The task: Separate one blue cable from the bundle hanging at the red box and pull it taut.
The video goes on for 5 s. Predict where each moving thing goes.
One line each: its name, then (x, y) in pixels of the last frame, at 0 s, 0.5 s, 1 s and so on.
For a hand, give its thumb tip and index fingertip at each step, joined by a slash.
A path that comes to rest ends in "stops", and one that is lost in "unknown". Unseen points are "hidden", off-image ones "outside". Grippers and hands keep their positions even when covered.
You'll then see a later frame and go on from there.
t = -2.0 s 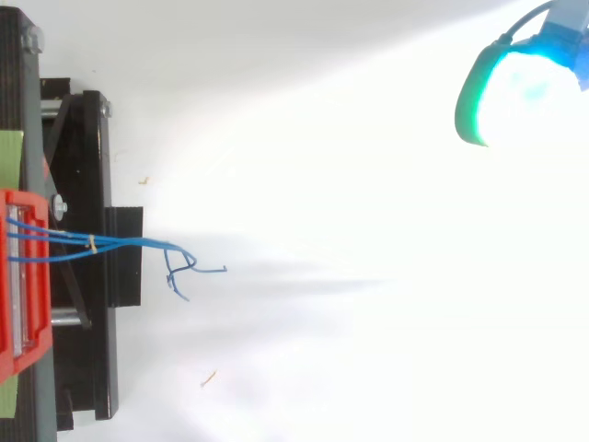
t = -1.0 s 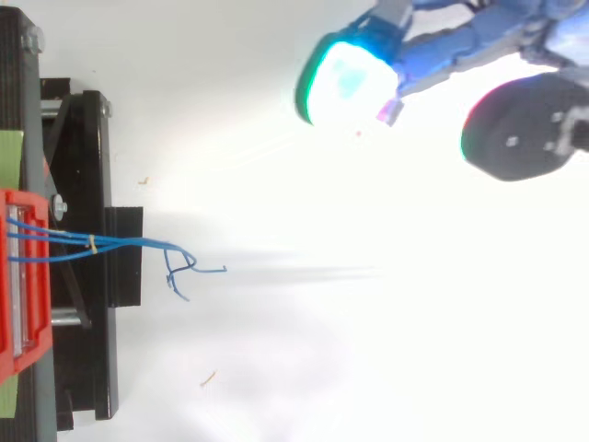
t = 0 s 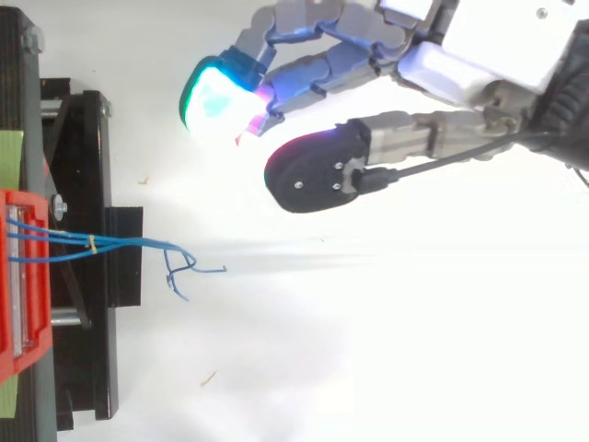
blue cable: (121, 242) (121, 242) (121, 242) (121, 242) (124, 253) (128, 270) (132, 277) (140, 281) (129, 284) (126, 284) (142, 284)
blue cable with yellow tie: (112, 243) (112, 243) (112, 243) (112, 243) (116, 256) (117, 271) (113, 274) (113, 278) (106, 280) stops
blue cable with yellow tie: (109, 250) (109, 250) (109, 250) (109, 250) (110, 260) (110, 275) (109, 280) (107, 284) (101, 288) (98, 289) (105, 291)
robot hand: (263, 185)/(206, 142) (208, 204)/(164, 169) (153, 223)/(123, 197) (146, 250)/(115, 225) (159, 297)/(122, 273) (165, 319)/(122, 293) (152, 317)/(97, 282) (149, 319)/(91, 283) (158, 316)/(98, 290) (159, 321)/(99, 296) (157, 324)/(96, 299)

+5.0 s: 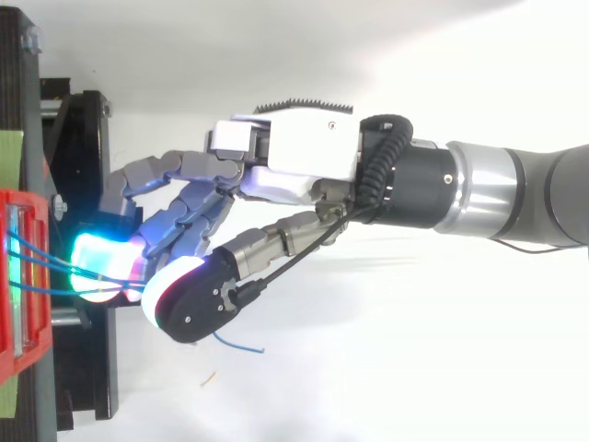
blue cable: (142, 284) (155, 286) (175, 283) (183, 282) (186, 277) (183, 274) (176, 274) (172, 268) (174, 269) (181, 269) (174, 266)
blue cable with yellow tie: (108, 281) (112, 286) (117, 287) (117, 292) (116, 290) (115, 290) (115, 295) (114, 294) (115, 297) stops
blue cable with yellow tie: (105, 291) (111, 296) (116, 301) (117, 304) (117, 302) (116, 301) (115, 303) (114, 300) (115, 301) (113, 307) (114, 301)
robot hand: (157, 324)/(96, 299) (165, 351)/(101, 320) (177, 370)/(131, 328) (175, 366)/(138, 334) (167, 355)/(139, 332) (172, 361)/(144, 330) (187, 380)/(151, 333) (186, 383)/(158, 332) (189, 385)/(161, 332) (175, 363)/(162, 332) (183, 376)/(163, 330)

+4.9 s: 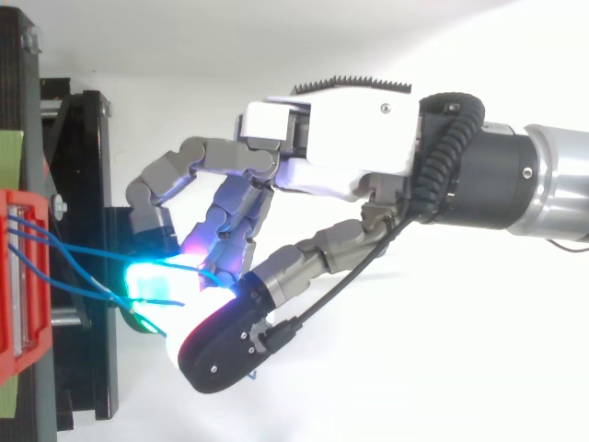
blue cable: (171, 265) (187, 269) (183, 272) (179, 275) (179, 282) (178, 250) stops
blue cable with yellow tie: (114, 297) (112, 308) (113, 307) (114, 307) (112, 312) (120, 298) (123, 291) (124, 289) (120, 295) (115, 301) (112, 304)
blue cable with yellow tie: (114, 299) (114, 309) (115, 309) (116, 309) (113, 319) (119, 305) (121, 303) (122, 304) (119, 311) (115, 318) (111, 323)
robot hand: (182, 376)/(163, 330) (188, 378)/(161, 331) (191, 386)/(164, 334) (195, 394)/(167, 337) (169, 363)/(169, 342) (179, 348)/(173, 305) (179, 332)/(180, 300) (182, 329)/(186, 298) (180, 324)/(185, 300) (174, 312)/(182, 301) (169, 301)/(179, 298)

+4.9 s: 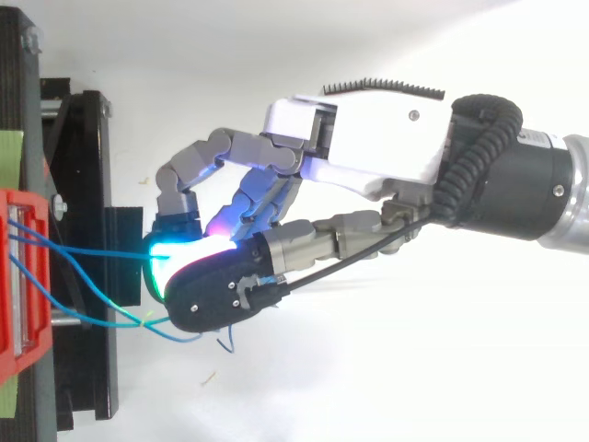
blue cable: (177, 259) (175, 233) (174, 233) (173, 248) (173, 263) (173, 280) (172, 296) (174, 301) (176, 306) (180, 309) (185, 310)
blue cable with yellow tie: (112, 305) (109, 301) (108, 302) (104, 309) (99, 316) (94, 330) (88, 344) (85, 350) (82, 355) (81, 359) (81, 363)
blue cable with yellow tie: (112, 323) (105, 321) (103, 322) (100, 329) (98, 335) (95, 348) (93, 360) (90, 365) (88, 369) stops
robot hand: (169, 309)/(179, 303) (168, 270)/(177, 278) (156, 250)/(168, 268) (160, 272)/(169, 275) (163, 294)/(169, 282) (165, 314)/(168, 297) (168, 334)/(167, 313) (172, 338)/(171, 318) (176, 343)/(175, 323) stops

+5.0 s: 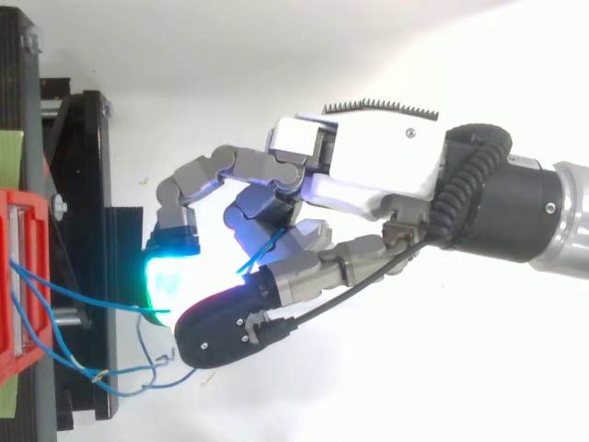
blue cable: (185, 310) (189, 312) (193, 314) (199, 319) (211, 336) (224, 353) (230, 360) stops
blue cable with yellow tie: (81, 363) (82, 360) (82, 357) (84, 351) (89, 334) (95, 316) (97, 309) stops
blue cable with yellow tie: (89, 372) (88, 371) (87, 371) (87, 372) (87, 378) (87, 385) (86, 390) stops
robot hand: (178, 345)/(178, 326) (184, 348)/(185, 327) (191, 351)/(192, 329) (203, 358)/(204, 334) (240, 381)/(235, 355) (276, 404)/(266, 376) (296, 411)/(283, 383) (302, 407)/(292, 380) (303, 402)/(294, 376) stops

